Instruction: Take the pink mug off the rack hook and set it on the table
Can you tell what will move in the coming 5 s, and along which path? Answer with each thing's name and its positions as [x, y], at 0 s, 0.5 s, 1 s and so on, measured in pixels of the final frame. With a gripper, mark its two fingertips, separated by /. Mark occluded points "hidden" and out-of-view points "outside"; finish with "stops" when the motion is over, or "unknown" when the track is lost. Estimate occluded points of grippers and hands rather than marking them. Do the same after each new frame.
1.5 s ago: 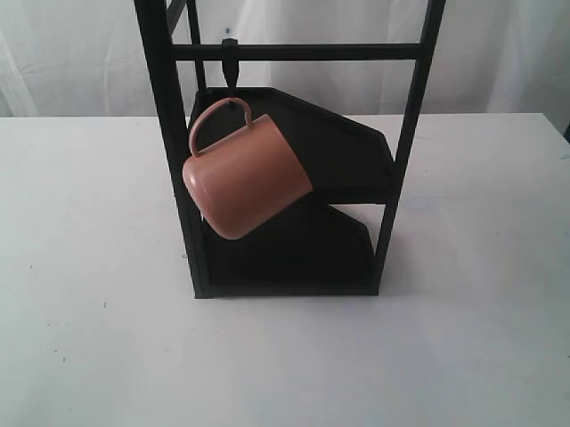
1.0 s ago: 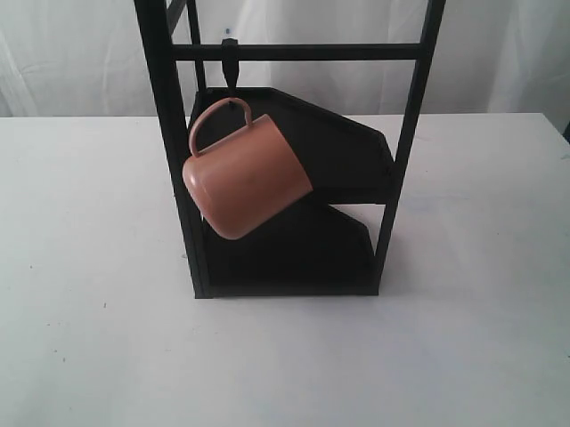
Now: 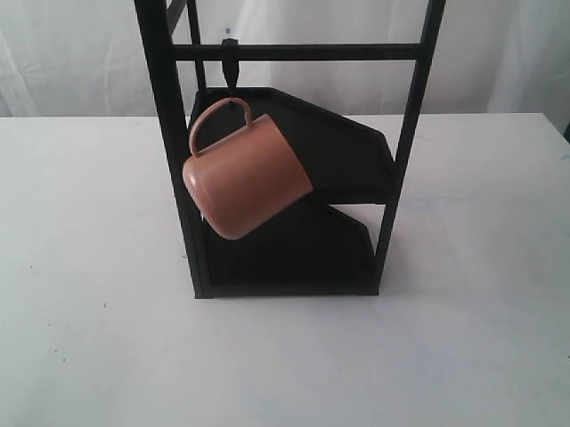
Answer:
robot's right gripper: outside outside [514, 302]/[514, 301] [407, 370]/[407, 370] [382, 299]/[382, 299] [417, 340]/[417, 339] [489, 287]/[490, 287] outside [502, 165]/[502, 165] [328, 265]/[328, 265] [334, 197]/[334, 197]

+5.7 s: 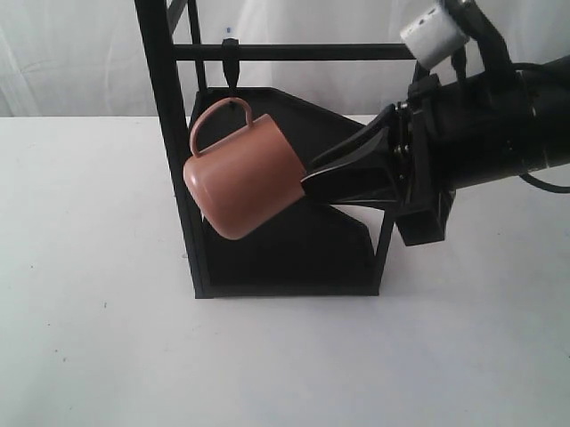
pink mug: [246, 173] [246, 173] [242, 174] [231, 176] [232, 177] [233, 177] [234, 177] [235, 176] [200, 201] [112, 262] [223, 319]
robot's right gripper: [307, 193]/[314, 176] [294, 192]/[316, 158] [271, 200]/[291, 175] [244, 224]/[260, 195] [248, 212]/[261, 193] [250, 215]/[261, 201] [246, 212]/[249, 208] [248, 205]/[250, 202] [239, 209]/[241, 206] [162, 298]/[163, 290] [249, 385]/[250, 377]

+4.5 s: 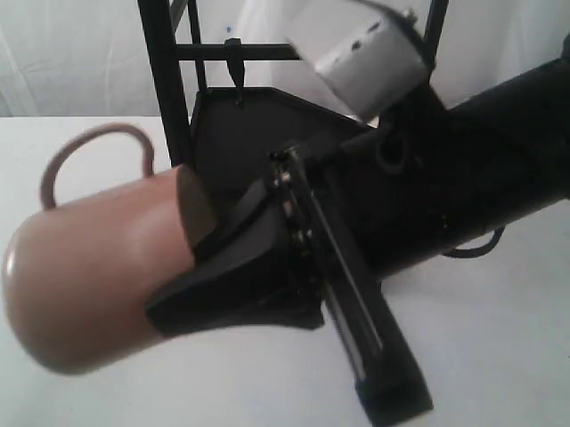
pink mug: [112, 262] [223, 319] [289, 347] [283, 331] [277, 327] [279, 338] [280, 341] stops
robot's right gripper: [162, 298]/[163, 290] [249, 385]/[250, 377] [301, 370]/[303, 364] [282, 355]/[285, 350] [276, 360]/[279, 355] [277, 369]/[279, 364] [273, 374]/[281, 357] [270, 374]/[279, 354] [310, 291]/[315, 282] [550, 186]/[550, 186] outside

